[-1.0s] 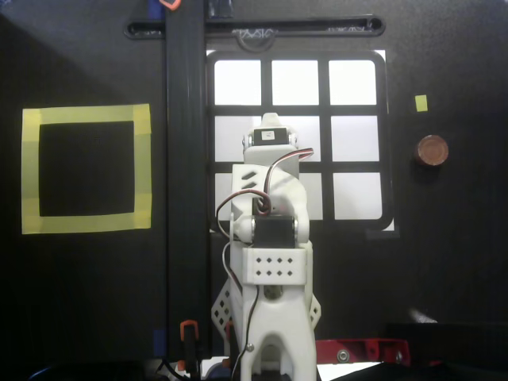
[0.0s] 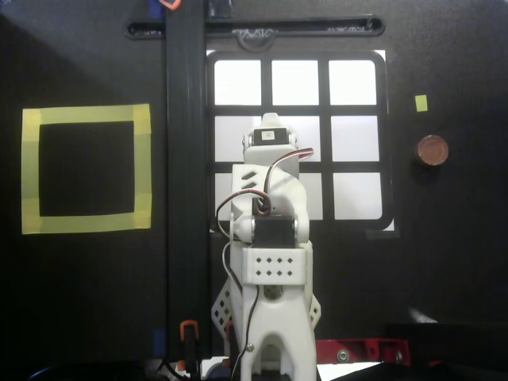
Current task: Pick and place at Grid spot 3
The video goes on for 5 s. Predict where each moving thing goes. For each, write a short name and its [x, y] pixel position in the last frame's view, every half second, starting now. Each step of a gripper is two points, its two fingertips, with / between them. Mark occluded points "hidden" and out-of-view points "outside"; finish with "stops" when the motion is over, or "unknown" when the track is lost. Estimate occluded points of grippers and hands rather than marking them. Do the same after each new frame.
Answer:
white robot gripper: [270, 113]/[271, 119] [268, 113]/[270, 119] [281, 92]/[283, 98] [282, 69]/[293, 72] [309, 72]/[324, 76] [395, 108]/[409, 120] [431, 128]/[448, 150] [411, 127]/[443, 159] [407, 131]/[439, 162] [414, 140]/[438, 161] [413, 137]/[435, 157]

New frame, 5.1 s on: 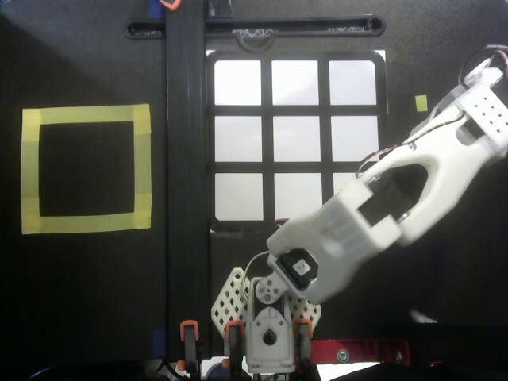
white robot gripper: [413, 136]/[435, 156] [395, 112]/[419, 130] [350, 80]/[377, 92] [299, 67]/[328, 73] [302, 61]/[332, 67] [332, 67]/[360, 78] [341, 76]/[368, 89] [334, 70]/[368, 90] [316, 54]/[364, 83] [301, 37]/[353, 67] [300, 46]/[336, 64]

